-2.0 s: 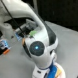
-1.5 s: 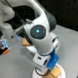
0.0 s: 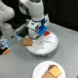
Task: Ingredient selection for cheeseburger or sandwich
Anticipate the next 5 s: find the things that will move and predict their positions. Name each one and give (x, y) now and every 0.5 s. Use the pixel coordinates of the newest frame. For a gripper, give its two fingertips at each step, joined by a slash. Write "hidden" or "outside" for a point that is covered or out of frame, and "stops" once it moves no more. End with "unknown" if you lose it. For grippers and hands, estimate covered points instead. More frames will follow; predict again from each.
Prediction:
brown bread slice: (27, 42) (27, 42) (27, 42) (27, 42) (27, 42) (27, 41) (27, 40) (27, 41) (29, 44) (32, 49) (32, 49)
green lettuce slice: hidden hidden hidden hidden hidden hidden hidden hidden (32, 35) (28, 40) (28, 40)
red tomato slice: (46, 33) (46, 33) (46, 33) (46, 33) (46, 33) (47, 34) (49, 34) (48, 34) (44, 33) (38, 34) (38, 34)
gripper: (38, 37)/(44, 31) (37, 39)/(43, 32) (37, 41)/(43, 35) (38, 41)/(44, 35) (38, 42)/(43, 36) (38, 44)/(43, 38) (39, 45)/(44, 39) (40, 45)/(44, 39) (42, 45)/(42, 39) (46, 43)/(40, 39) (46, 43)/(40, 39)

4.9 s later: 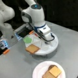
brown bread slice: (33, 49) (31, 48) stops
gripper: (46, 43)/(40, 39) (47, 41)/(41, 37) (47, 37)/(44, 31) (40, 34)/(44, 29) (32, 38)/(39, 33) (19, 46)/(28, 40) (15, 51)/(23, 44) (15, 50)/(22, 42) (19, 49)/(25, 40) (22, 52)/(27, 43) (23, 54)/(28, 44)

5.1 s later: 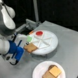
brown bread slice: (31, 48) (31, 48) (31, 48) (31, 48) (31, 48) (31, 48) (31, 48) (31, 48) (31, 48) (32, 49) (37, 53)
gripper: (23, 54)/(28, 45) (23, 54)/(27, 45) (24, 54)/(27, 45) (25, 53)/(28, 44) (26, 53)/(29, 44) (26, 53)/(29, 44) (27, 53)/(30, 44) (28, 50)/(29, 47) (28, 50)/(29, 48) (28, 50)/(29, 49) (32, 50)/(33, 48)

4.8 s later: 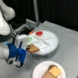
brown bread slice: (32, 49) (43, 59) (51, 68) (54, 73) (56, 72) (52, 74) (51, 74) (51, 73) (52, 72) stops
yellow cheese slice: (55, 71) (55, 71) (55, 71) (55, 71) (55, 71) (55, 71) (55, 71) (56, 71) (56, 71) stops
gripper: (29, 50)/(30, 48) (40, 54)/(40, 53) (48, 73)/(49, 71) (50, 76)/(50, 74) (52, 74)/(52, 73) (48, 76)/(49, 74) (47, 75)/(48, 74) (48, 75)/(48, 73) (48, 74)/(49, 72) stops

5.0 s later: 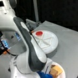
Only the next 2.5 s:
gripper: (49, 74)/(49, 72) (49, 74)/(50, 71) (48, 76)/(51, 68) (48, 77)/(52, 66) (47, 75)/(52, 63) (47, 66)/(55, 55)

